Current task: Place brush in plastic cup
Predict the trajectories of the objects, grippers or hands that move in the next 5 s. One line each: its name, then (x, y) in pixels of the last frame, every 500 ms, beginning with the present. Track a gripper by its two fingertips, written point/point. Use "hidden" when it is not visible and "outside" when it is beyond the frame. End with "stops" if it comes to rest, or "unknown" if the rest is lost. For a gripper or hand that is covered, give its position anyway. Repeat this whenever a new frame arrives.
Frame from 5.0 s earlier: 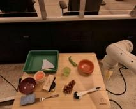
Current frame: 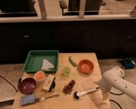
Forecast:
robot's right gripper: (105, 100)/(95, 84) (104, 101)/(95, 85) (104, 102)/(94, 86) (103, 102)/(93, 87) (102, 102)/(93, 87) (102, 103)/(92, 88) (101, 103)/(92, 88) stops

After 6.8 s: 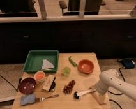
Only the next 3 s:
robot's right gripper: (101, 103)/(91, 89) (101, 103)/(91, 89) (101, 103)/(90, 89) (99, 102)/(89, 88) (98, 103)/(88, 88) (96, 102)/(87, 87) (92, 100)/(87, 90)

